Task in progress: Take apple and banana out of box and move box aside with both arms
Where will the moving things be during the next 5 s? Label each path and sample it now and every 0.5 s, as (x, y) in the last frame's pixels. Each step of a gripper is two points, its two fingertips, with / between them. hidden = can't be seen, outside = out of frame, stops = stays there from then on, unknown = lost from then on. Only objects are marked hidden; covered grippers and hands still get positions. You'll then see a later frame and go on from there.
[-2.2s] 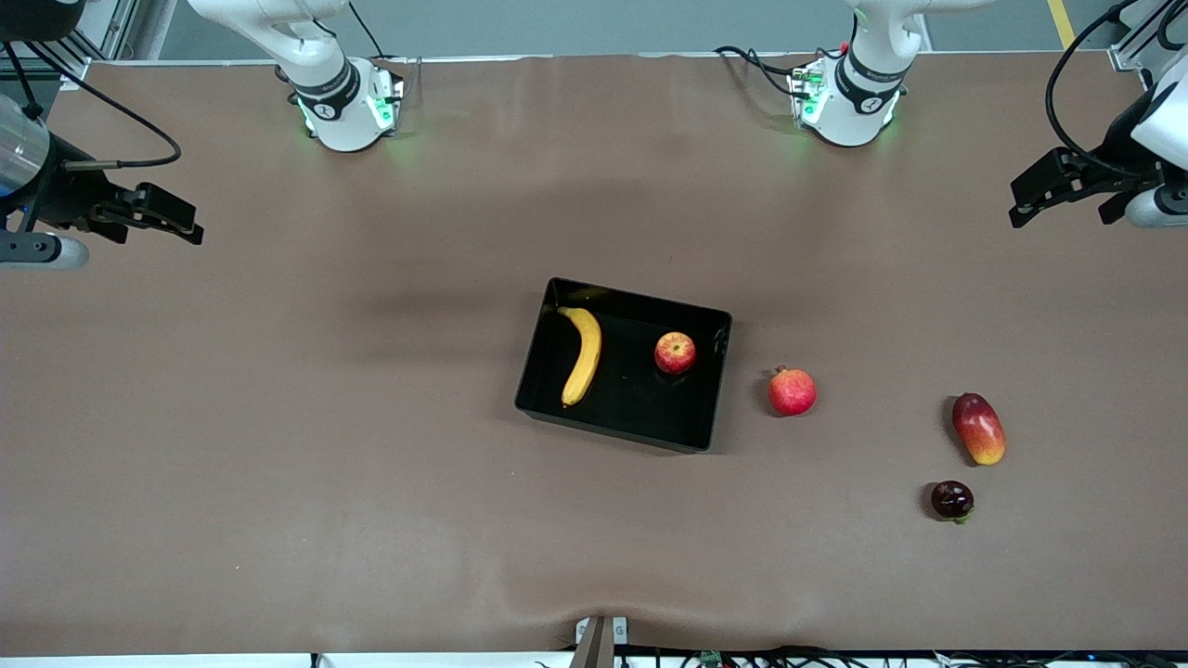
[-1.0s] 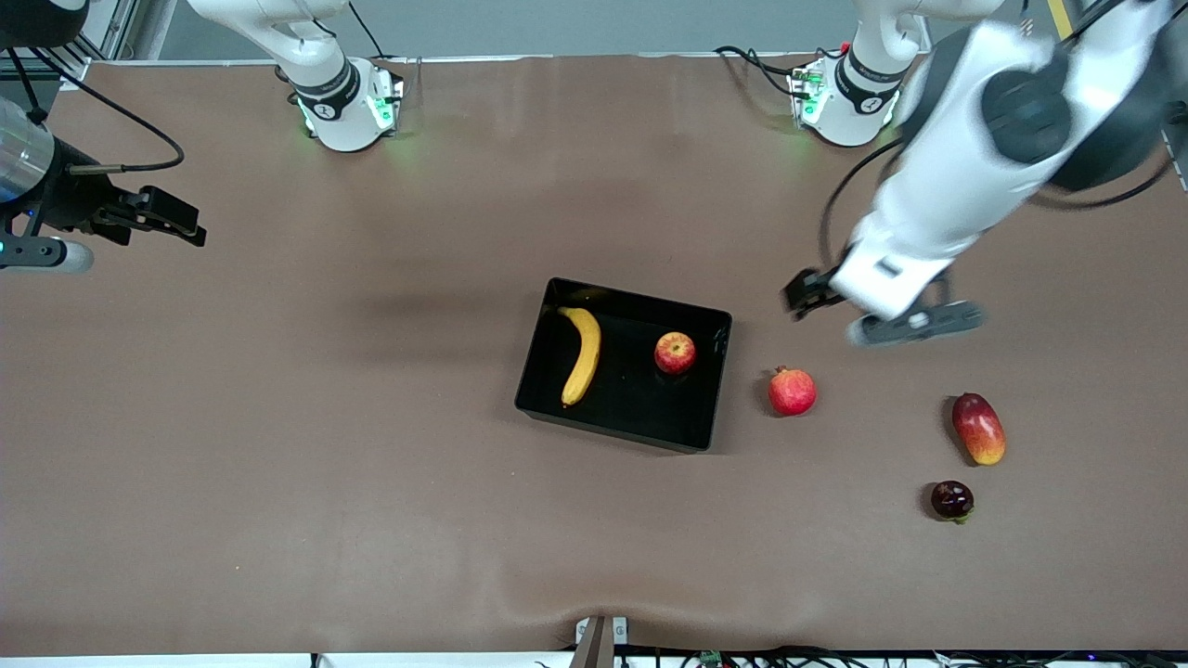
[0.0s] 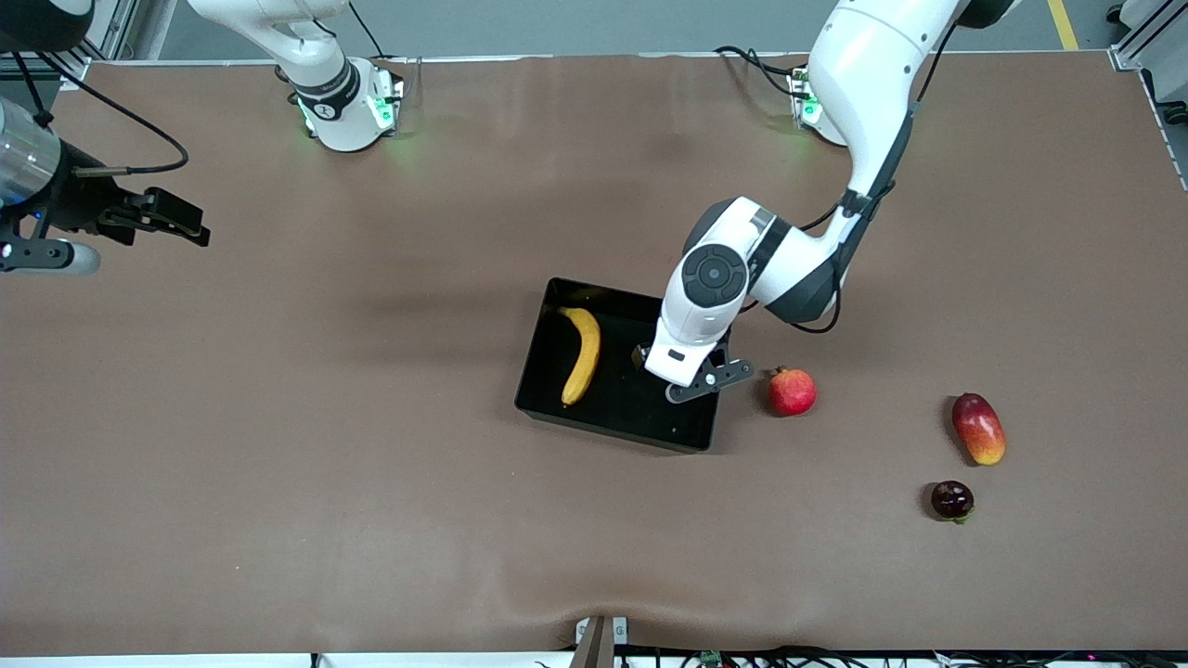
red-yellow apple: hidden hidden hidden (663, 369) (807, 383) (867, 403) (910, 424) (911, 444) (892, 465) (884, 476) (884, 477)
robot's left gripper: (650, 364)/(699, 347) (654, 359)/(700, 343) (653, 358)/(687, 346) (648, 366)/(685, 354) (777, 377)/(823, 365) (885, 392)/(930, 384) (913, 421)/(953, 415) (891, 444)/(928, 439) (873, 461)/(911, 458) (863, 472)/(904, 469) (841, 470)/(895, 470)
robot's right gripper: (137, 238)/(206, 239) (142, 239)/(210, 240) (141, 239)/(209, 240) (141, 244)/(209, 245) (200, 304)/(267, 300) (262, 368)/(326, 360) (346, 367)/(407, 362) (324, 345)/(383, 346) (276, 318)/(337, 323) (267, 324)/(327, 331) (266, 357)/(326, 363)

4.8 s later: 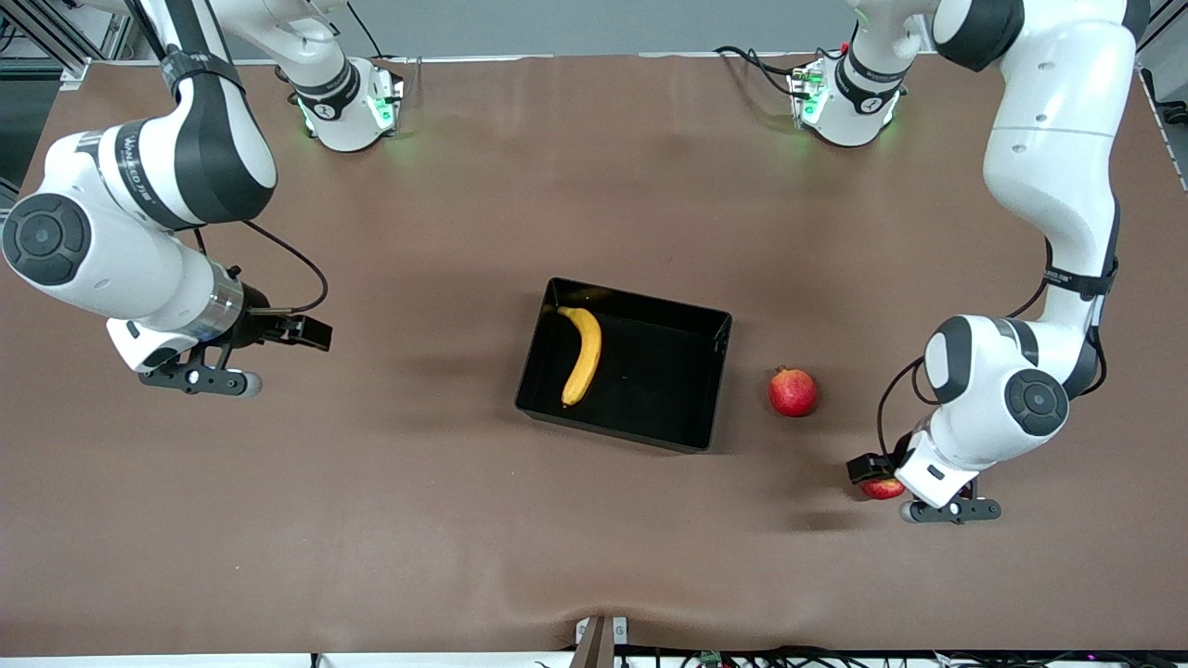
robot's left gripper: (855, 479)/(906, 477) (776, 440)/(833, 439) (656, 385)/(711, 385) (614, 370)/(665, 370) (586, 360)/(634, 362) (574, 360)/(621, 363) (574, 360)/(621, 364) (571, 362)/(619, 367) (572, 362)/(619, 366) (567, 359)/(613, 364) (564, 360)/(610, 366)
robot's right gripper: (266, 338)/(325, 345) (279, 398)/(337, 403) (318, 442)/(375, 445) (318, 440)/(375, 443) (326, 419)/(383, 421) (333, 416)/(389, 417) (322, 393)/(379, 394) (313, 393)/(370, 396) (312, 393)/(369, 397) (331, 393)/(388, 394) (342, 394)/(399, 395)

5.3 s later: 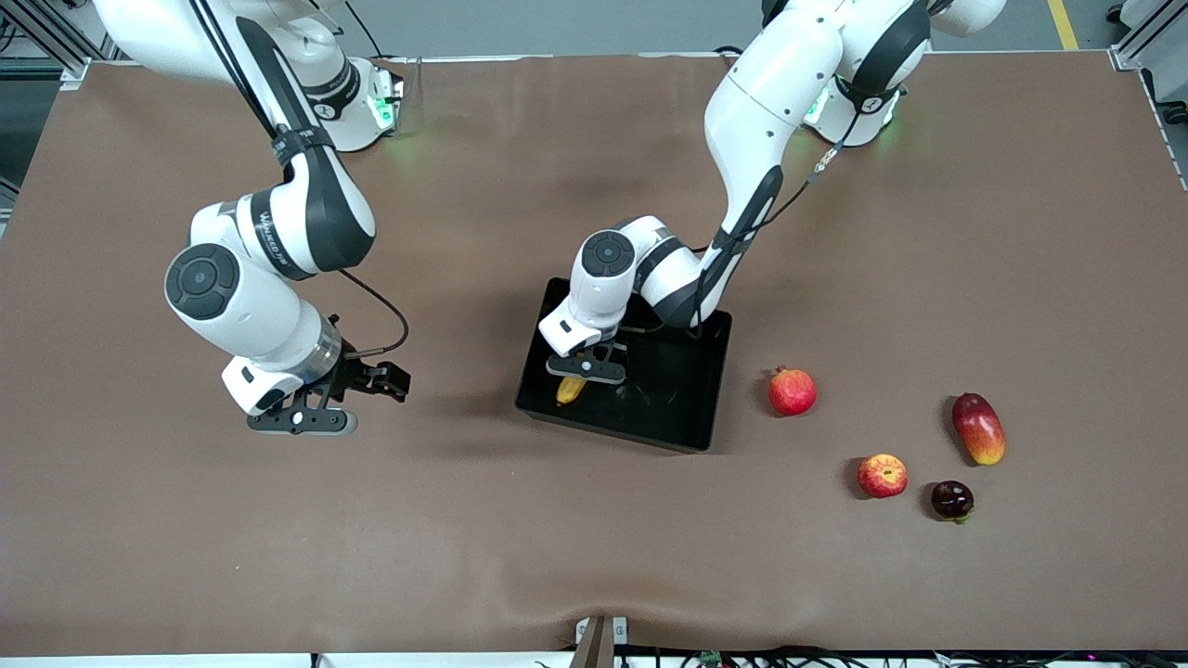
yellow banana: (577, 353) (606, 367) (634, 381) (662, 395) (724, 406) (808, 397) (865, 393) (901, 396) (905, 404) (895, 406) (889, 406)
black box: (624, 364) (623, 366) (622, 369) (622, 371) (622, 371) (622, 371) (629, 374) (632, 386) (585, 412) (441, 419) (284, 393)
robot's left gripper: (569, 364)/(595, 368) (578, 380)/(579, 380) (600, 391)/(600, 391) (666, 398)/(666, 398) (726, 415)/(726, 415) (810, 404)/(810, 404) (875, 398)/(875, 398) (902, 403)/(902, 403) (897, 412)/(897, 412) (889, 417)/(920, 413) (908, 402)/(959, 399)
robot's right gripper: (343, 395)/(400, 396) (344, 395)/(400, 396) (344, 395)/(400, 396) (380, 389)/(436, 393) (463, 374)/(514, 380) (505, 356)/(554, 364) (532, 358)/(570, 366) (548, 373)/(550, 374) (501, 395)/(502, 396) (336, 403)/(338, 404) (174, 399)/(176, 399)

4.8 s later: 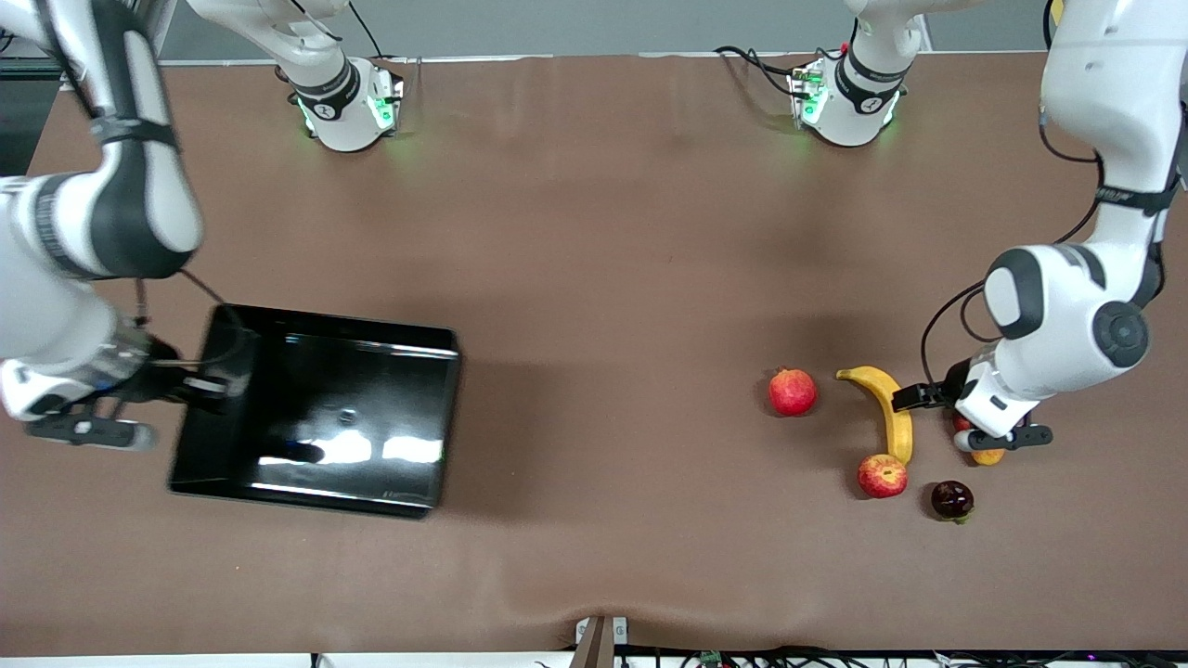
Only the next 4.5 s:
black box: (316, 410) (229, 362) (231, 373) (241, 385) stops
robot's left gripper: (897, 408)/(945, 404) (951, 387)/(1012, 390) (977, 358)/(1049, 365) (1040, 305)/(1123, 308) (1008, 267)/(1091, 260) (993, 241)/(1077, 235) (1010, 213)/(1092, 205) (1008, 205)/(1090, 197) stops
robot's right gripper: (220, 407)/(222, 407) (140, 375)/(142, 375) (157, 381)/(159, 381) (164, 385)/(167, 385) (121, 400)/(160, 403) (141, 382)/(192, 385) (157, 318)/(214, 322) (126, 252)/(194, 254) (94, 225)/(166, 228) (83, 228)/(157, 231)

